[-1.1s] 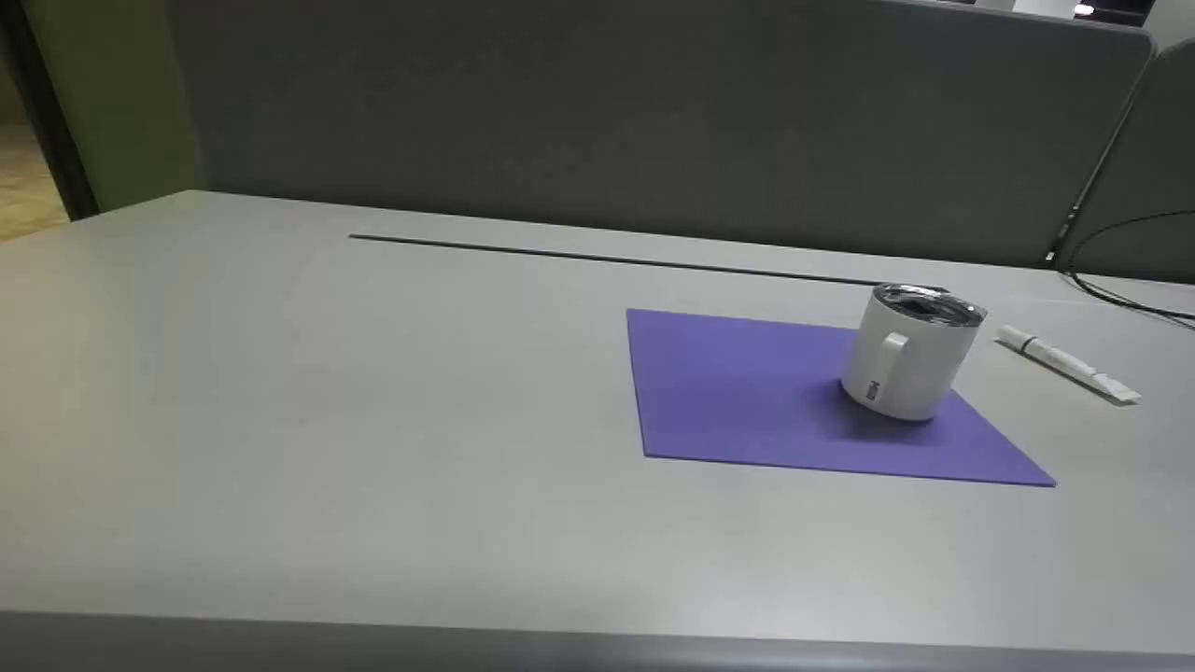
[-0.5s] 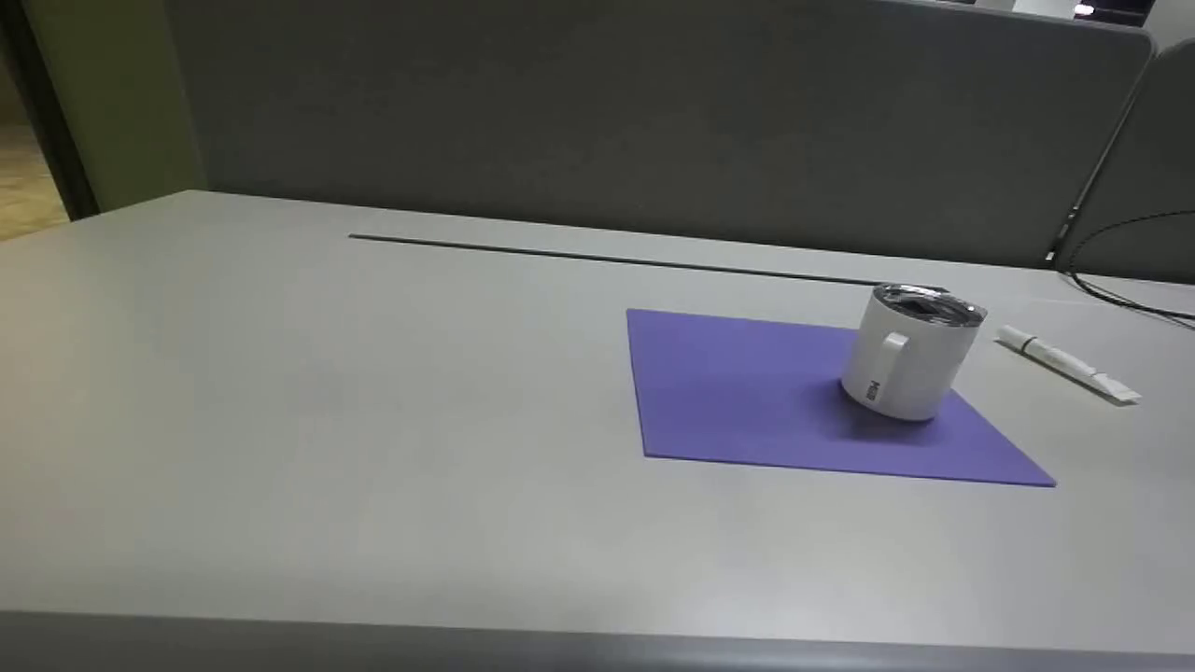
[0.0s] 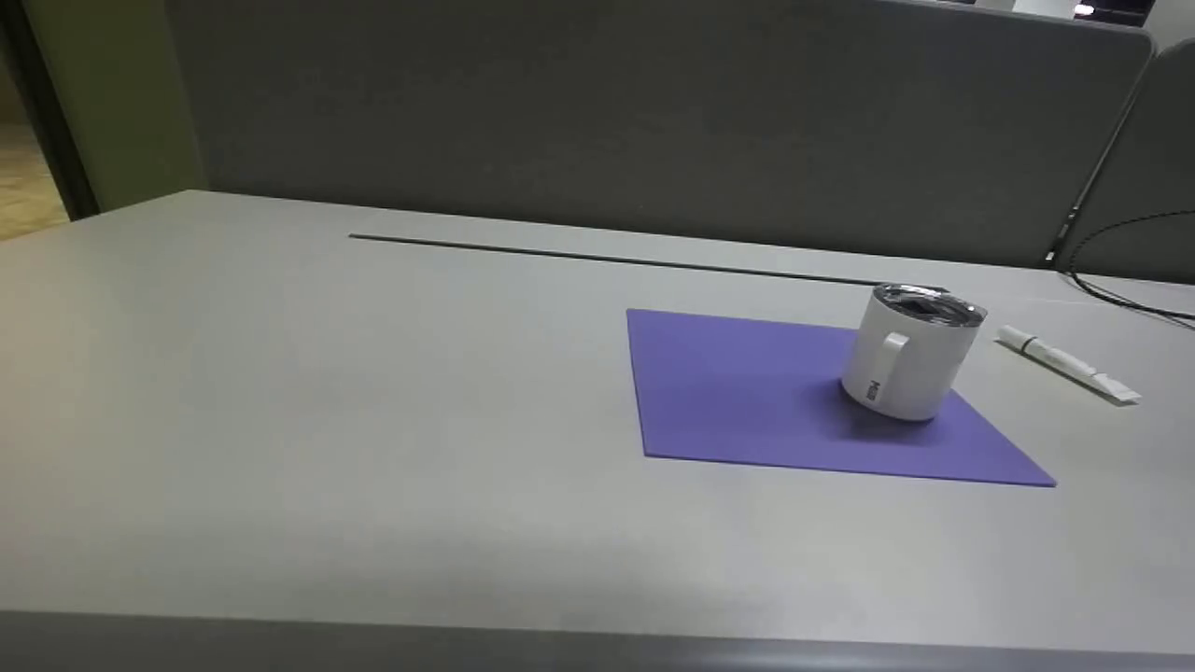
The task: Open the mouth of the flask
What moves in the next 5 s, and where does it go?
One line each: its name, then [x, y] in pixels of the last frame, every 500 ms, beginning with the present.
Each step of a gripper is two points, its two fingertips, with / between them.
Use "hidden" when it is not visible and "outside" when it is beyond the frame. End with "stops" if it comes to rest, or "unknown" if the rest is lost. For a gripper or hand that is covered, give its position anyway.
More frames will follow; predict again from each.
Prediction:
black two-finger gripper: outside [937, 43]/[990, 47] [954, 79]/[991, 82] [978, 129]/[993, 133] [969, 161]/[984, 164] [957, 215]/[971, 219] [951, 264]/[964, 267] [939, 292]/[950, 296] [937, 300]/[949, 304] [928, 305]/[939, 309] [922, 297]/[933, 301]

